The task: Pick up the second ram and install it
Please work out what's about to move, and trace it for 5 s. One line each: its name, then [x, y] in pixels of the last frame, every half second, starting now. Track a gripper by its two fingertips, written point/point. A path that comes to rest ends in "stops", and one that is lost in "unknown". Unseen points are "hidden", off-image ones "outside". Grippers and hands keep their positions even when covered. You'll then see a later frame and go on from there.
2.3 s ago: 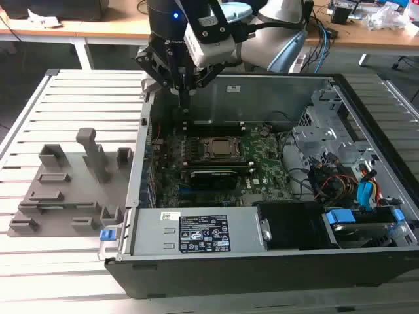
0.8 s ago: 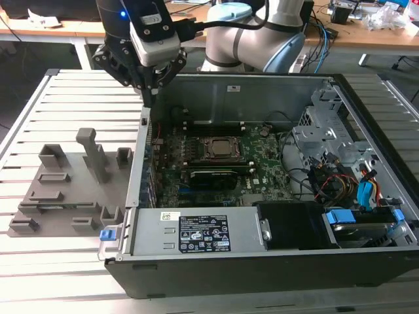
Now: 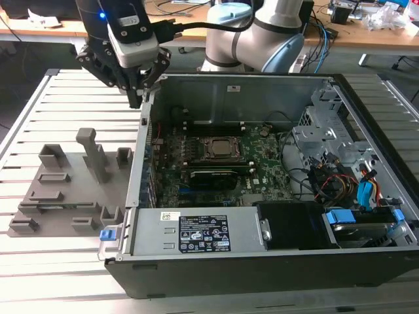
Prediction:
gripper: [136, 116]/[136, 116] [122, 117]/[121, 117] [104, 118]/[104, 118] [89, 118]/[88, 118] [70, 119]/[69, 119] [55, 119]/[55, 119] [38, 120]/[37, 120] [25, 121]/[25, 121] [32, 127]/[31, 127] [31, 134]/[31, 134] [28, 141]/[28, 141]

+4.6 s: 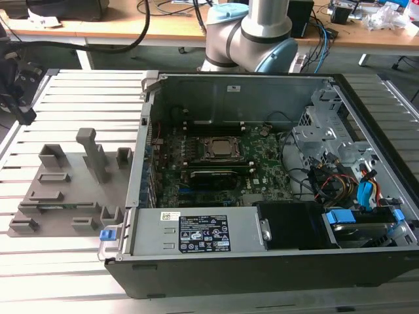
gripper: [30, 136]/[30, 136] [28, 141]/[28, 141] [28, 141]/[28, 141] [28, 142]/[28, 142] [28, 141]/[27, 141] [27, 141]/[26, 141] [26, 141]/[25, 141] stops

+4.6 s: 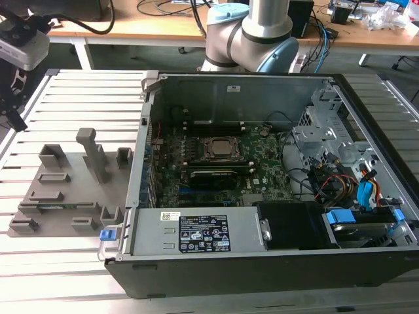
gripper: [23, 141]/[23, 141] [22, 141]/[22, 141] [22, 141]/[22, 142] [21, 142]/[21, 142] [21, 142]/[21, 142] [21, 142]/[20, 142] [20, 142]/[20, 143] [20, 143]/[19, 143] [19, 143]/[19, 143] [22, 138]/[16, 149] [24, 138]/[16, 151]

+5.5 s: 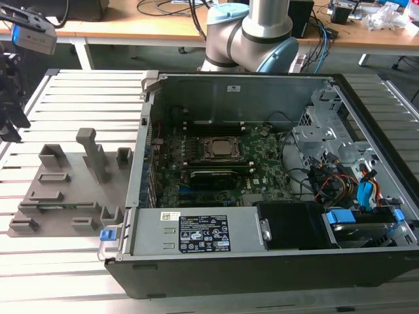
gripper: [26, 140]/[18, 153] [27, 142]/[20, 155] [28, 144]/[21, 157] [29, 145]/[22, 158] [30, 147]/[23, 160] [31, 148]/[24, 161] [32, 149]/[25, 162] [33, 151]/[26, 163] [34, 152]/[27, 165] stops

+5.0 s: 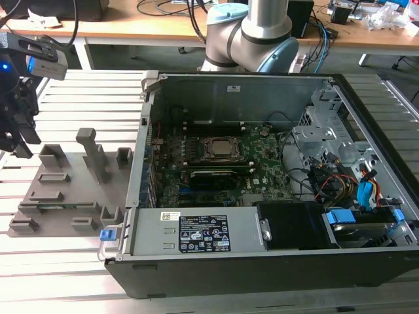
gripper: [36, 155]/[29, 167] [37, 156]/[30, 169] [38, 158]/[31, 170] [39, 159]/[33, 172] [40, 161]/[34, 173] [41, 162]/[35, 175] [42, 163]/[35, 176] [42, 164]/[36, 177] [43, 166]/[38, 178] [46, 169]/[40, 182] [47, 171]/[41, 183]

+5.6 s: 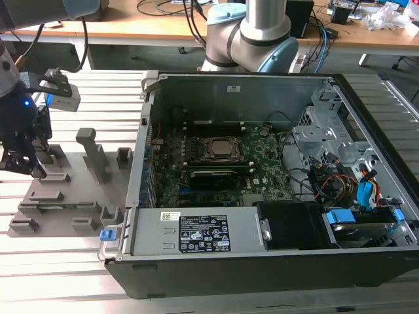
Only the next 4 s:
gripper: [48, 173]/[43, 185] [49, 176]/[44, 188] [51, 178]/[45, 190] [52, 180]/[47, 192] [53, 181]/[47, 193] [54, 182]/[48, 194] [55, 184]/[50, 196] [56, 186]/[51, 197] [56, 191]/[51, 203]

